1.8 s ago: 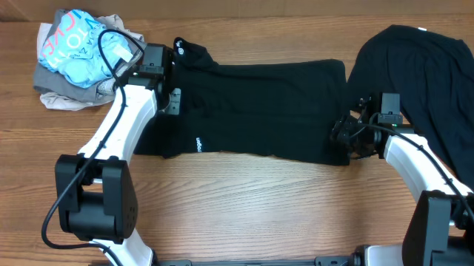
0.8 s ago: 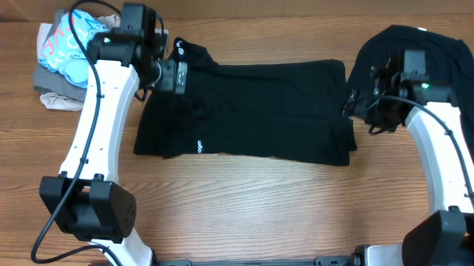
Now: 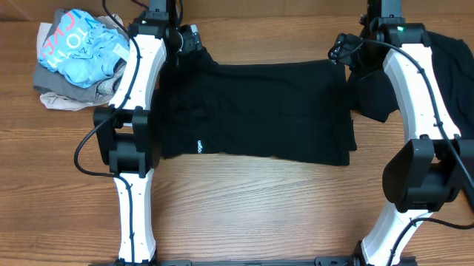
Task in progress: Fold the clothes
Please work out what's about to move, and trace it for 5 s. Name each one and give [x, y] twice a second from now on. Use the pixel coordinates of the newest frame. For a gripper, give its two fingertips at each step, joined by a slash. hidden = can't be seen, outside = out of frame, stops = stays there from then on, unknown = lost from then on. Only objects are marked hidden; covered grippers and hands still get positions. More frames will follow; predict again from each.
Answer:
robot's left gripper: [177, 52]/[198, 43] [185, 74]/[200, 65] [186, 67]/[200, 58] [186, 66]/[197, 59] [188, 62]/[188, 62] [182, 59]/[182, 59] [180, 68]/[180, 68] [180, 68]/[180, 68] [176, 66]/[177, 66] [170, 66]/[170, 66] [182, 73]/[182, 73]
robot's right gripper: [331, 58]/[357, 68] [329, 58]/[353, 68] [326, 60]/[351, 69] [326, 60]/[351, 69] [326, 60]/[351, 69] [327, 61]/[351, 70] [320, 61]/[342, 69] [318, 62]/[341, 68] [332, 67]/[332, 67] [346, 69]/[346, 69] [342, 85]/[342, 85]

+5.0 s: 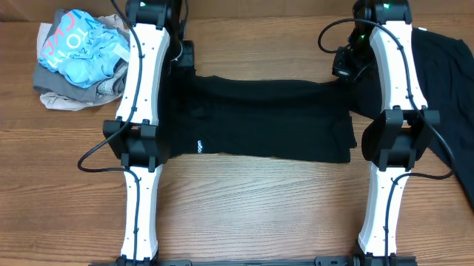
black shirt with white logo: [242, 117] [242, 118] [241, 119] [241, 120] [241, 120] [241, 120] [243, 120] [250, 121] [257, 121] [258, 122] [250, 122]
robot's left gripper: [182, 73]/[182, 73] [178, 111]/[178, 111] [173, 110]/[178, 111] [152, 96]/[188, 98] [123, 50]/[171, 50] [123, 48]/[171, 49] [123, 52]/[171, 53] [123, 52]/[170, 53] [123, 54]/[170, 55] [125, 53]/[171, 54] [131, 55]/[175, 56]
robot's right gripper: [342, 85]/[342, 85] [330, 109]/[330, 109] [336, 108]/[349, 111] [334, 100]/[350, 105] [339, 92]/[372, 100] [328, 113]/[359, 121] [329, 124]/[353, 130] [338, 133]/[339, 133] [369, 119]/[370, 120] [318, 116]/[319, 116] [275, 110]/[285, 112]

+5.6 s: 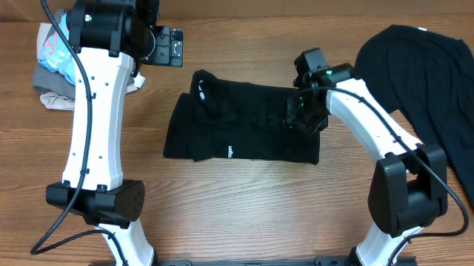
robot's left gripper: [131, 53]/[176, 54] [131, 51]/[176, 53] [131, 49]/[175, 50] [130, 49]/[174, 50] [130, 49]/[174, 50] [130, 48]/[174, 49] [130, 48]/[174, 49] [157, 76]/[195, 80] [170, 93]/[200, 100] [173, 113]/[201, 119] [175, 112]/[203, 119]
robot's right gripper: [286, 126]/[303, 128] [291, 135]/[295, 135] [263, 147]/[265, 147] [246, 132]/[260, 131] [268, 111]/[287, 110] [252, 120]/[255, 120] [252, 112]/[265, 113] [300, 93]/[331, 103] [302, 93]/[334, 102] [303, 93]/[335, 102] [303, 97]/[335, 106]

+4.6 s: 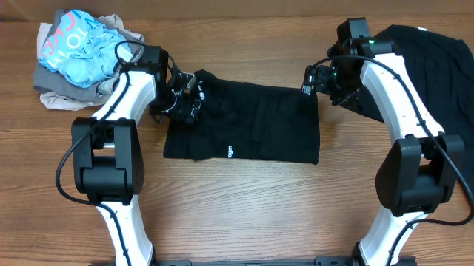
black shirt with white logo: [241, 121] [242, 121] [236, 120] [227, 118] [218, 116] [210, 114] [209, 115] [223, 116] [236, 114] stops
robot's left gripper: [174, 114]/[201, 120] [176, 113]/[204, 120] [195, 120]/[196, 120] [174, 106]/[175, 107] [173, 102]/[174, 102] [162, 99]/[163, 99] [163, 103]/[164, 103] [205, 106]/[206, 106] [238, 106]/[241, 106] [234, 106]/[259, 112] [243, 68]/[278, 75]
robot's right gripper: [302, 93]/[335, 102] [303, 97]/[335, 106] [314, 103]/[324, 106] [284, 117]/[284, 117] [270, 139]/[270, 139] [266, 134]/[266, 134] [268, 133]/[268, 133] [267, 135]/[267, 135] [267, 135]/[267, 135] [294, 93]/[294, 93] [330, 86]/[330, 86]

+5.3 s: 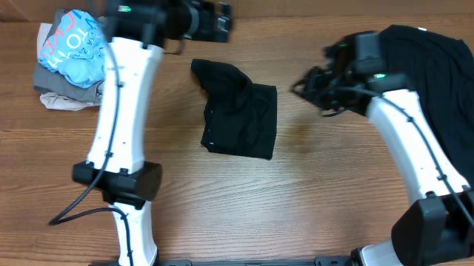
robot's left gripper: [192, 25]/[231, 25] [146, 33]/[188, 29] [142, 34]/[184, 31] [139, 35]/[182, 31] [123, 36]/[166, 31] [85, 43]/[126, 31] [85, 45]/[127, 32] [87, 47]/[128, 35] [95, 52]/[135, 41] stops
robot's right gripper: [292, 91]/[302, 95] [223, 116]/[253, 119] [226, 115]/[244, 117] [249, 125]/[252, 125] [233, 109]/[254, 108] [211, 123]/[241, 119] [256, 123]/[257, 123] [282, 120]/[290, 122] [268, 84]/[286, 85] [242, 69]/[269, 59] [238, 82]/[247, 78]

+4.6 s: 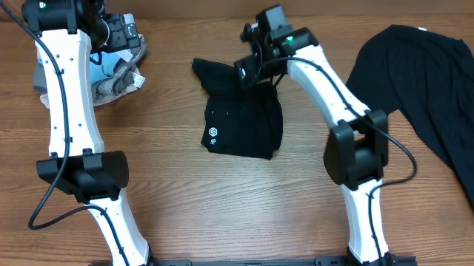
robot's left gripper: [95, 52]/[135, 41] [95, 52]/[135, 41] [95, 52]/[135, 41] [95, 52]/[135, 41] [95, 53]/[135, 42] [95, 53]/[136, 44] [95, 53]/[136, 45] [113, 49]/[150, 47] [222, 62]/[256, 75] [277, 103]/[307, 120] [256, 110]/[285, 125]
robot's right gripper: [238, 81]/[262, 70] [237, 83]/[248, 78] [233, 75]/[249, 68] [239, 81]/[244, 79] [258, 84]/[258, 84] [266, 88]/[266, 88] [274, 96]/[287, 97] [300, 87]/[326, 95] [331, 80]/[357, 95] [345, 82]/[371, 97] [344, 82]/[371, 98]

